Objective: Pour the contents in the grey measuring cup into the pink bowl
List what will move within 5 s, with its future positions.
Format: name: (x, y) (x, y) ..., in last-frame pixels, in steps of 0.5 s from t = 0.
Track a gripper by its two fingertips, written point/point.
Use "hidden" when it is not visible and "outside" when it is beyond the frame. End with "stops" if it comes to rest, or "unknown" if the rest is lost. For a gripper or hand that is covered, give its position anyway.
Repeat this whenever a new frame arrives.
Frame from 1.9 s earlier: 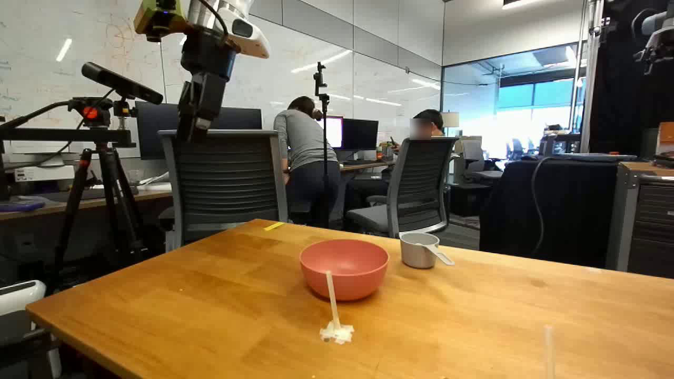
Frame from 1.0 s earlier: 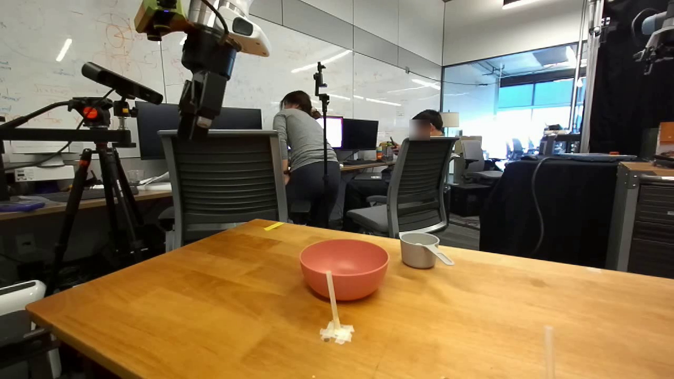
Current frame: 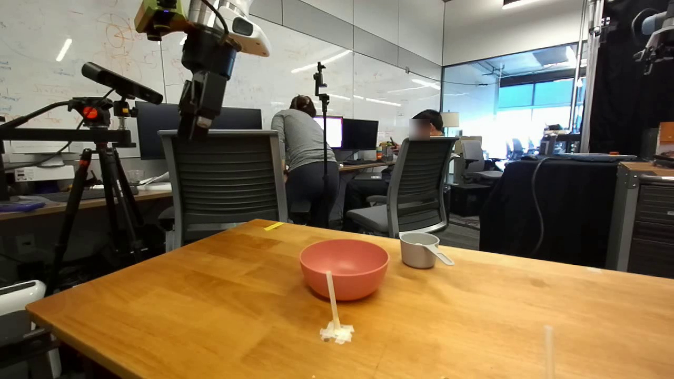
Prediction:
gripper: (199, 142)/(185, 139) (198, 144)/(185, 141) (218, 136)/(203, 134) (290, 110)/(268, 111) (334, 107)/(304, 107) (374, 107)/(336, 109) (394, 107)/(354, 110) (395, 108)/(352, 110) (452, 85)/(396, 97) (491, 113)/(438, 128) (487, 149)/(435, 160)

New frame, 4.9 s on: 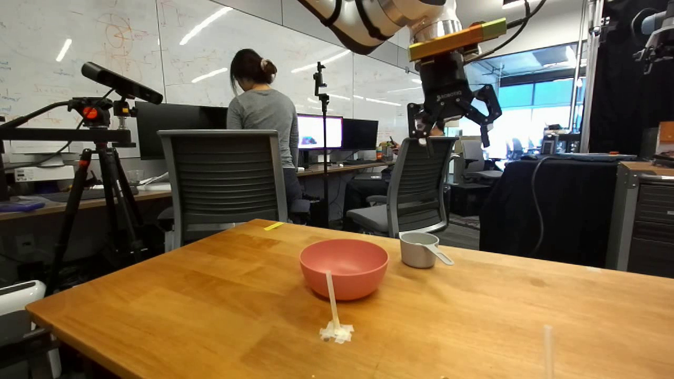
grey measuring cup: (421, 251) (421, 251) (421, 251) (421, 251) (421, 251) (421, 251) (421, 251) (421, 251) (421, 251) (415, 248) (408, 245)
pink bowl: (344, 268) (344, 268) (344, 268) (344, 268) (344, 268) (344, 268) (344, 268) (344, 268) (344, 268) (336, 270) (325, 272)
gripper: (489, 146)/(436, 157) (472, 172)/(423, 180) (462, 201)/(415, 205) (460, 220)/(413, 224) (461, 239)/(415, 243) (483, 229)/(440, 238) (495, 224)/(452, 235) (491, 228)/(450, 239) (471, 243)/(432, 253) (420, 269)/(384, 280) (406, 254)/(369, 264)

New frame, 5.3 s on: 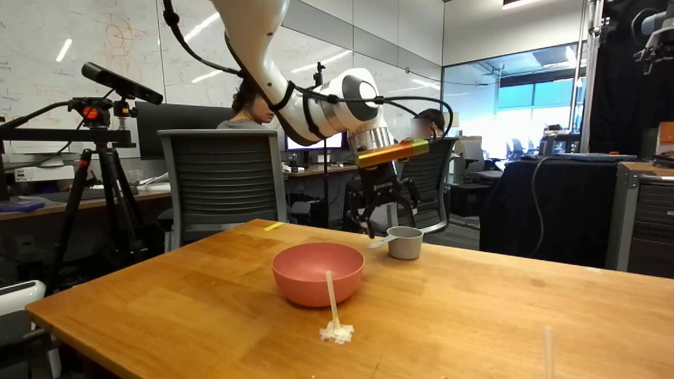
gripper: (412, 227)/(375, 238) (411, 206)/(369, 214) (387, 205)/(347, 207) (383, 212)/(346, 210) (387, 220)/(354, 216) (392, 229)/(361, 223) (402, 234)/(371, 227) (398, 244)/(370, 237) (387, 245)/(376, 242) stops

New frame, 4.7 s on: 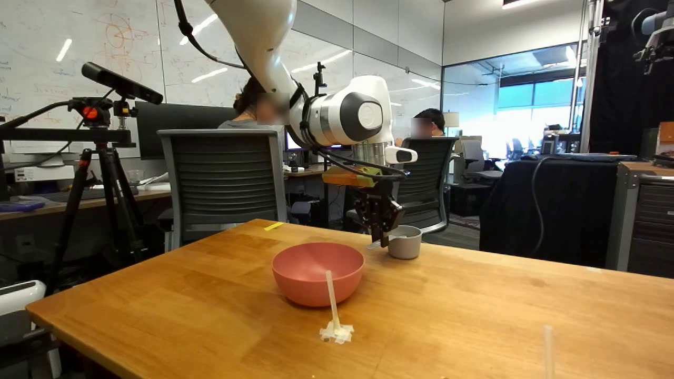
grey measuring cup: (401, 242) (401, 242) (403, 237) (409, 230) (408, 226) (397, 227) (380, 236) (367, 240) (359, 235) (352, 231) (347, 230)
gripper: (385, 246)/(378, 244) (386, 245)/(378, 243) (388, 238)/(381, 236) (400, 232)/(391, 231) (401, 220)/(391, 220) (396, 224)/(384, 226) (372, 252)/(359, 254) (369, 228)/(356, 233) (366, 222)/(354, 229) (349, 234)/(338, 244) (339, 231)/(330, 241)

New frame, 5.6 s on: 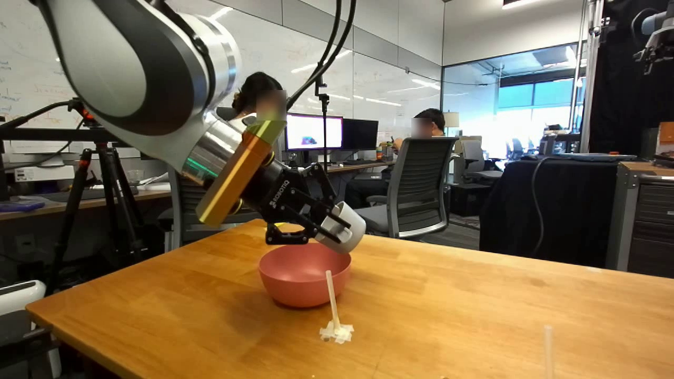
grey measuring cup: (340, 228) (334, 240) (320, 228) (312, 217) (319, 211) (330, 203) (341, 195) (348, 191) (352, 191) stops
yellow plastic discs: hidden hidden hidden hidden hidden hidden (313, 280) (313, 280) (315, 272) (324, 244) (314, 274)
white plastic discs: hidden hidden hidden hidden (286, 245) hidden hidden hidden hidden (313, 270) (294, 272)
gripper: (345, 226)/(338, 238) (340, 237)/(335, 250) (327, 225)/(324, 237) (314, 210)/(312, 222) (322, 205)/(320, 217) (334, 202)/(332, 215) (344, 191)/(343, 204) (349, 183)/(350, 197) (352, 183)/(353, 196) stops

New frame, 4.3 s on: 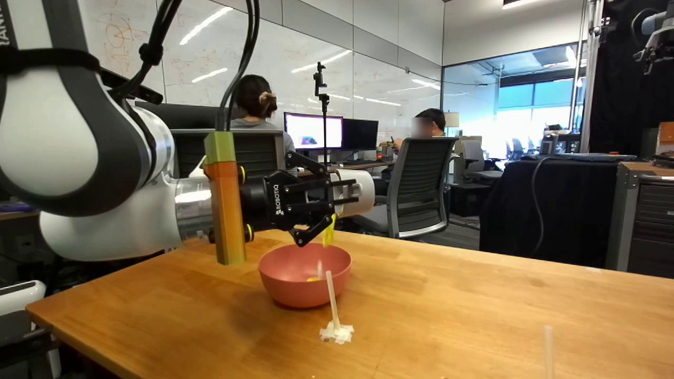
grey measuring cup: (351, 193) (352, 194) (355, 194) (355, 190) (356, 194) (366, 201) (389, 199) (445, 181) (419, 272) (376, 311) (354, 288)
yellow plastic discs: (327, 234) (317, 264) (314, 275) (314, 277) (314, 277) (314, 277) (314, 277) (314, 277) (314, 277) hidden hidden
white plastic discs: (319, 270) (300, 271) (297, 273) (299, 275) (299, 275) (299, 275) (299, 275) (299, 275) (299, 275) hidden hidden
gripper: (351, 184)/(353, 197) (351, 187)/(353, 200) (356, 187)/(359, 200) (356, 181)/(360, 195) (359, 180)/(363, 194) (363, 217)/(364, 232) (394, 199)/(388, 213) (460, 172)/(446, 185) (442, 299)/(425, 305) (346, 354)/(331, 353) (349, 274)/(335, 272)

